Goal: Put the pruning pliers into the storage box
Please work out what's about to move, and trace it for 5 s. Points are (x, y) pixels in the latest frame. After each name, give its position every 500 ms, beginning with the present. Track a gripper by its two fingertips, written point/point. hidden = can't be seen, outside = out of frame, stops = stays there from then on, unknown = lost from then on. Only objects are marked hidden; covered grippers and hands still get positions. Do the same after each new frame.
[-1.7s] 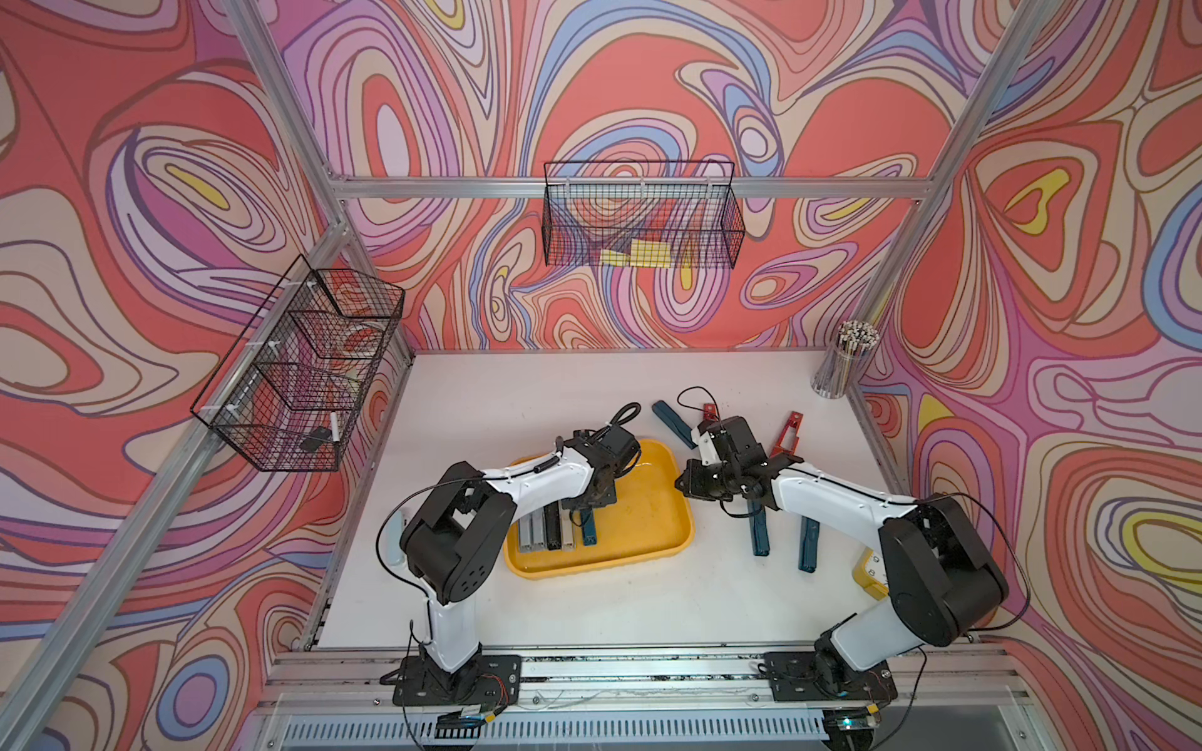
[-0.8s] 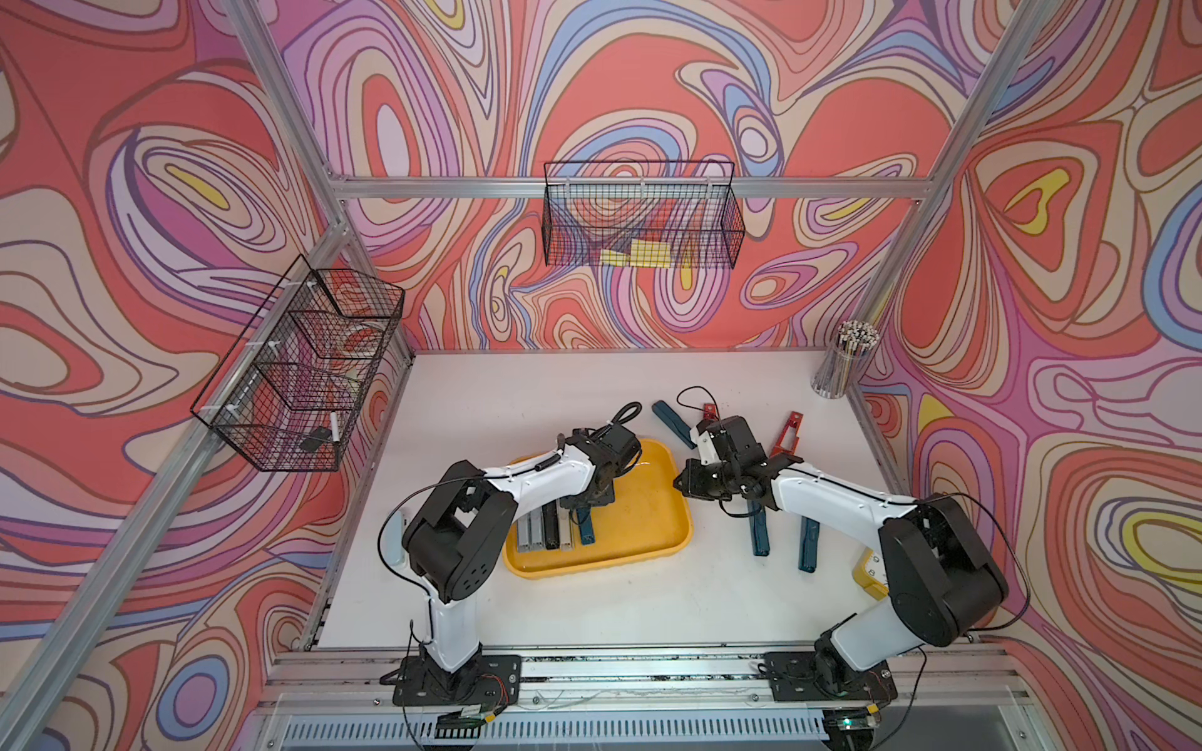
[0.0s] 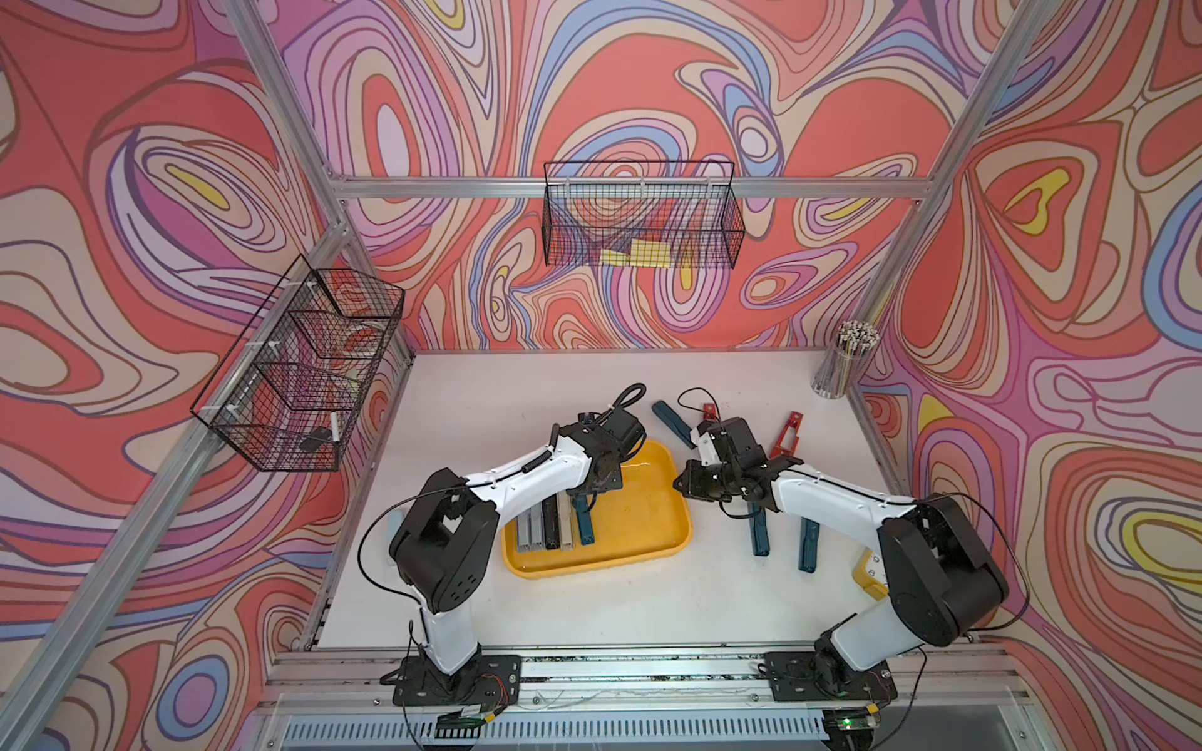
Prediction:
yellow storage box: (597, 507) (597, 507) (597, 507) (597, 507) (597, 507) (595, 507) (592, 503) (593, 492) (594, 482) stops
teal pruning pliers: (584, 516) (584, 516) (584, 516) (584, 516) (579, 516) (577, 516) (575, 513) (572, 499) (570, 487) stops
black pruning pliers: (550, 520) (550, 520) (550, 520) (550, 520) (550, 520) (548, 520) (547, 516) (545, 504) (545, 493) stops
robot's left gripper: (591, 481)/(593, 481) (603, 493)/(605, 493) (601, 493)/(602, 493) (595, 491)/(596, 491) (586, 495)/(587, 495) (585, 496)/(587, 496) (580, 466)/(602, 464) (520, 503)/(547, 498) (492, 520)/(516, 511) (500, 505)/(519, 497) (503, 503)/(520, 496)
robot's right gripper: (675, 484)/(678, 485) (674, 484)/(677, 485) (674, 484)/(677, 485) (674, 485)/(677, 485) (674, 485)/(677, 485) (673, 485)/(677, 486) (668, 478)/(672, 478) (662, 465)/(665, 465) (661, 447)/(664, 448) (654, 436)/(677, 440) (668, 414)/(694, 410)

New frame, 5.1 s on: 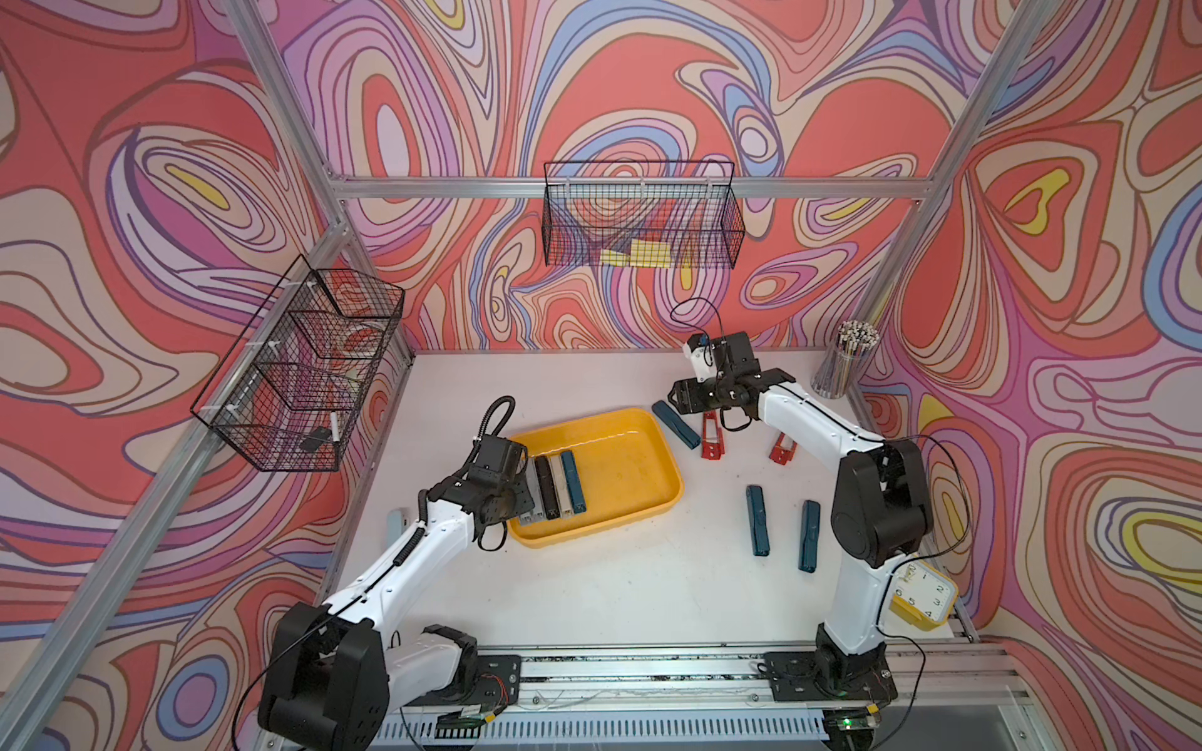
robot's right gripper: (670, 399)/(696, 394) (672, 411)/(691, 405) (671, 417)/(689, 411) (671, 420)/(688, 415) (667, 424)/(685, 419) (663, 419)/(679, 414) (664, 418)/(673, 415) (667, 420)/(676, 417) (670, 424)/(680, 422) (665, 415)/(675, 413) (662, 412)/(672, 410)

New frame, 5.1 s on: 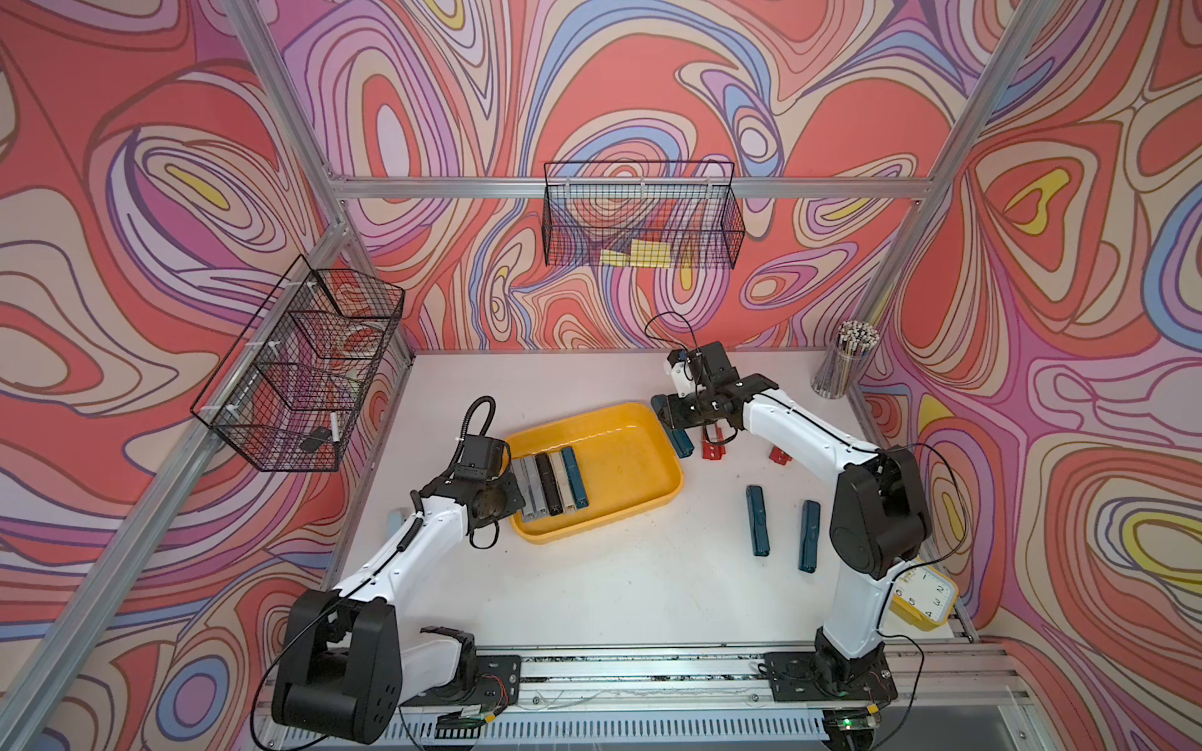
teal pruning pliers: (672, 426) (652, 437) (631, 447) (617, 458) (612, 466) stops
robot's right gripper: (660, 416)/(670, 414) (639, 428)/(650, 426) (615, 439)/(626, 437) (608, 448)/(619, 446) (600, 457)/(611, 454) (600, 455)/(611, 453) (598, 456)/(609, 454) (597, 456)/(608, 454) (593, 456)/(609, 453) (595, 457)/(612, 453) (602, 441)/(611, 439)

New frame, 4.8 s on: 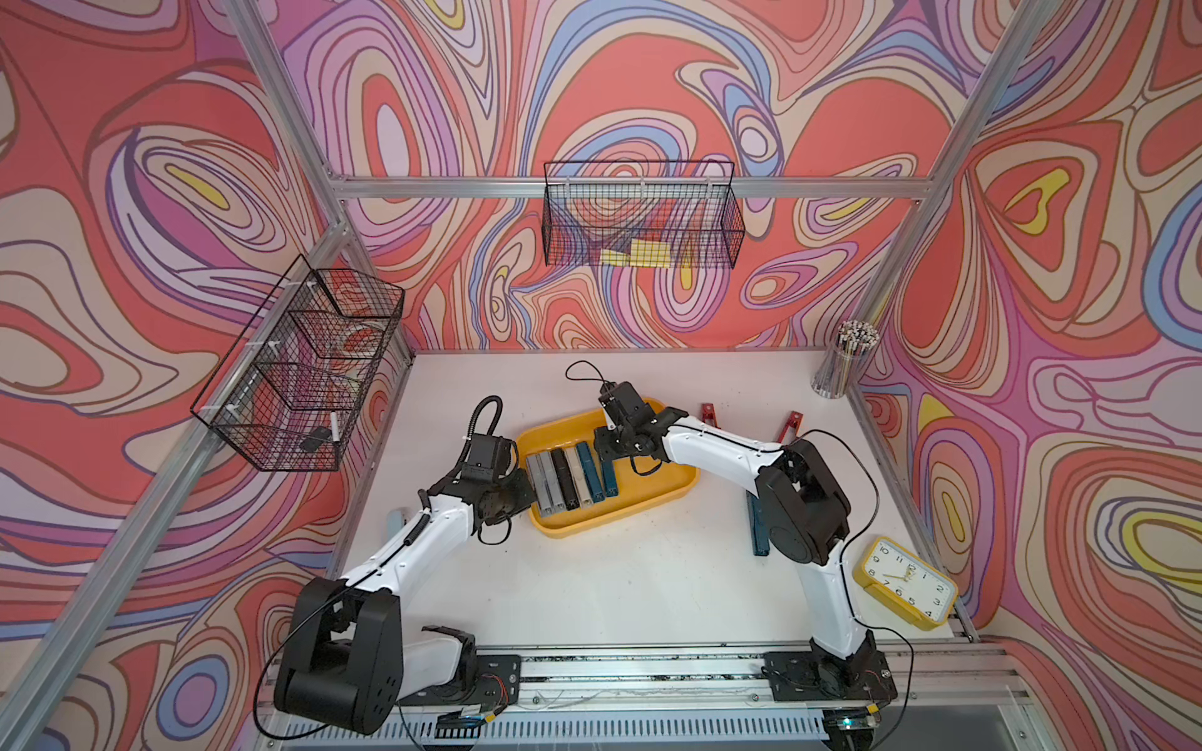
robot's right gripper: (595, 446)/(612, 442) (611, 438)/(612, 438) (622, 445)/(623, 445) (614, 446)/(614, 446) (609, 447)/(610, 447) (606, 452)/(607, 452) (605, 453)/(606, 453) (613, 453)/(614, 453) (615, 436)/(620, 435) (633, 440)/(650, 437) (701, 450)/(724, 450)

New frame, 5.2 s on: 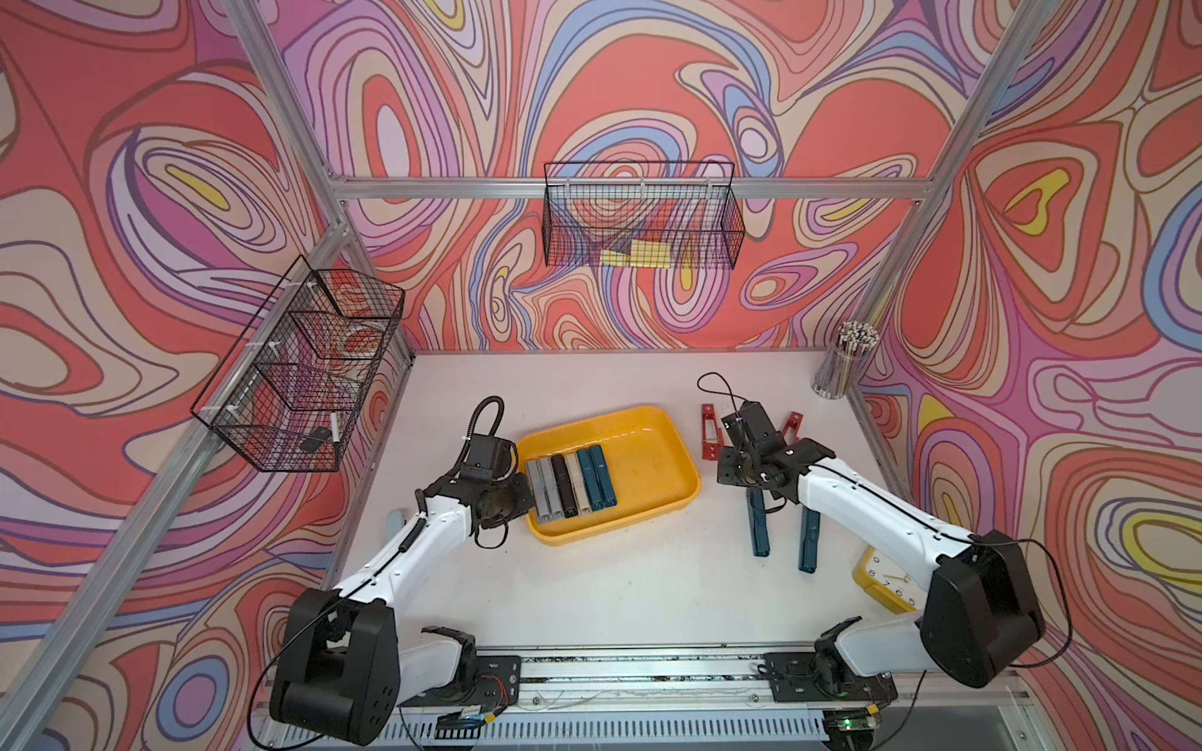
teal pruning pliers: (759, 520) (759, 520) (759, 520) (759, 520) (759, 520) (757, 518) (751, 514) (748, 509) (741, 478) (718, 455) (683, 447)
robot's right gripper: (721, 464)/(747, 467) (741, 481)/(769, 489) (746, 488)/(774, 497) (743, 494)/(769, 502) (743, 499)/(765, 506) (744, 498)/(761, 504) (745, 497)/(757, 501) (743, 490)/(755, 494) (734, 458)/(746, 461) (710, 435)/(722, 437) (669, 425)/(681, 426)

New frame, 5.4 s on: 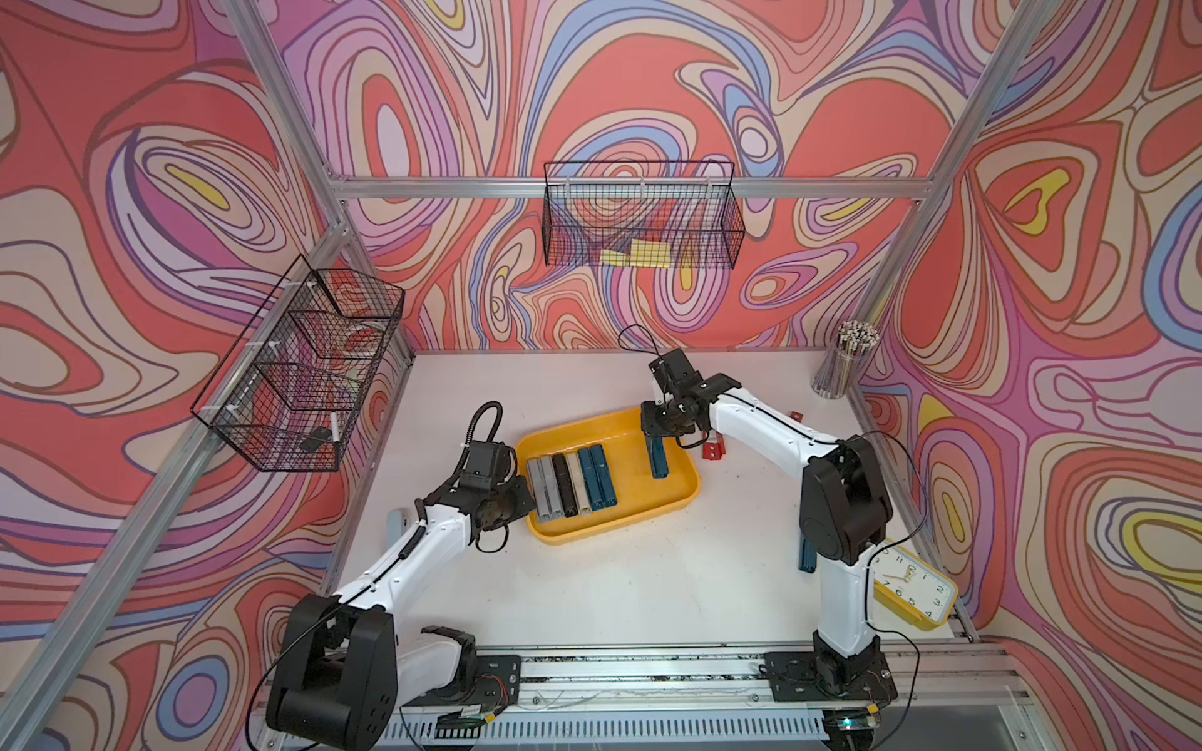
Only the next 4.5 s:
teal pruning pliers: (655, 441) (641, 446) (630, 452) (625, 460) (622, 465) stops
robot's right gripper: (644, 427)/(656, 426) (629, 435)/(641, 434) (619, 439)/(630, 438) (615, 446)/(626, 445) (613, 450)/(624, 449) stops

